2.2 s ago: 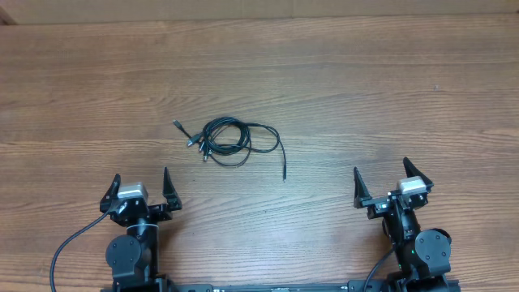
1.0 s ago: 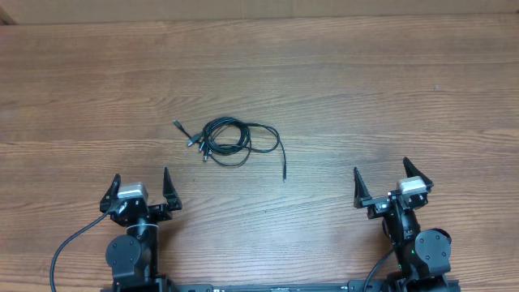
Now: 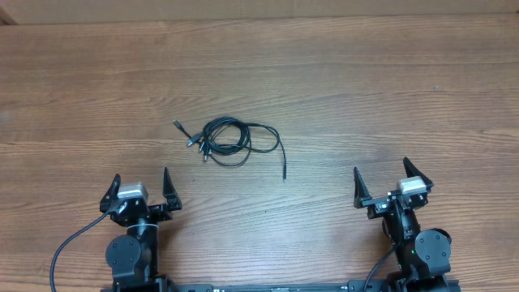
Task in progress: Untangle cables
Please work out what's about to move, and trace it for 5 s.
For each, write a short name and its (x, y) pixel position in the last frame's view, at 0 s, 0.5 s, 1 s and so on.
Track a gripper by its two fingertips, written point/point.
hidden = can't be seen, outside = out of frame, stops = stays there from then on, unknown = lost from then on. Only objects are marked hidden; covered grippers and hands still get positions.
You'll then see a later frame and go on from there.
robot's right gripper: (358, 169)/(402, 160) (358, 169)/(402, 159) (358, 169)/(402, 160) (358, 169)/(402, 160) (358, 169)/(402, 160) (358, 169)/(402, 160) (358, 169)/(402, 160) (358, 169)/(402, 160) (358, 169)/(402, 160) (354, 170)/(398, 158) (339, 180)/(374, 163)

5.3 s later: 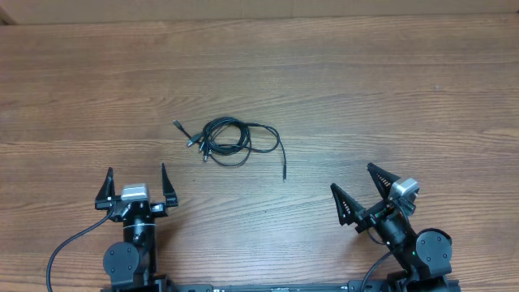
robot's right gripper: (335, 184)/(368, 165) (343, 180)/(375, 163) (343, 155)/(380, 150) (323, 127)/(361, 133) (316, 129)/(352, 136) stops

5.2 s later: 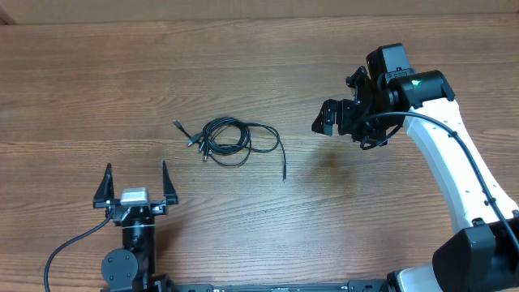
robot's left gripper: (113, 164)/(163, 161) (142, 163)/(187, 171) (154, 144)/(196, 153) (192, 140)/(211, 135) (216, 144)/(216, 144) (212, 161)/(226, 154) (212, 164)/(225, 159) (218, 165)/(218, 165) (200, 137)/(213, 132) (203, 141)/(208, 140) (205, 133)/(216, 128)

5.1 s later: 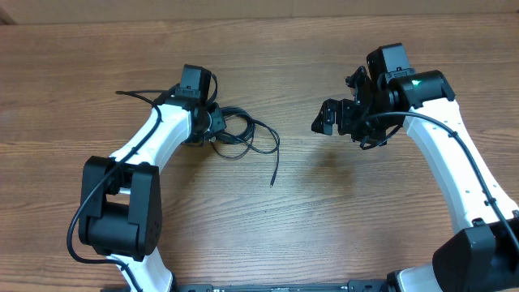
robot's left gripper: (206, 130)/(217, 125) (214, 131)/(223, 127) (214, 127)/(221, 125) (215, 127)/(221, 124) (213, 126)/(222, 123) (210, 129)/(226, 123) (216, 133)/(233, 127) (214, 132)/(234, 125) (215, 132)/(234, 125) (220, 130)/(229, 126) (219, 130)/(229, 126)
robot's right gripper: (316, 129)/(351, 136) (316, 129)/(351, 136) (316, 129)/(351, 136) (316, 129)/(351, 136) (312, 117)/(347, 123) (308, 116)/(341, 122) (308, 116)/(341, 122) (308, 116)/(340, 122) (307, 116)/(340, 122) (308, 105)/(342, 110) (306, 103)/(339, 108)

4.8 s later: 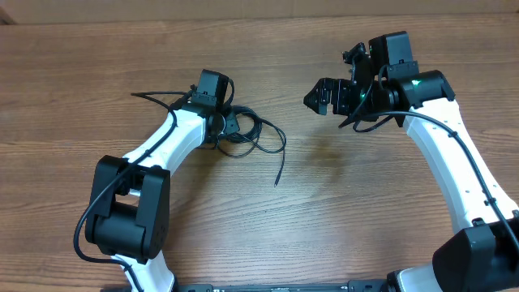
black cable bundle: (244, 131) (244, 131) (246, 135) (248, 141) (255, 145) stops
robot's left gripper: (220, 130)/(229, 126) (219, 132)/(229, 128) (226, 132)/(226, 131) (230, 126)/(230, 126) (250, 124)/(251, 124) (269, 128)/(271, 129) (259, 128)/(268, 133) (238, 129)/(259, 133) (241, 131)/(258, 135) (237, 123)/(254, 127) (244, 127)/(254, 129)
robot's right gripper: (308, 102)/(341, 107) (306, 105)/(338, 110) (306, 105)/(338, 110) (305, 104)/(338, 109) (316, 126)/(329, 130) (304, 139)/(317, 143) (282, 143)/(304, 148) (286, 136)/(306, 142) (288, 151)/(298, 155) (280, 150)/(291, 153) (269, 166)/(285, 171)

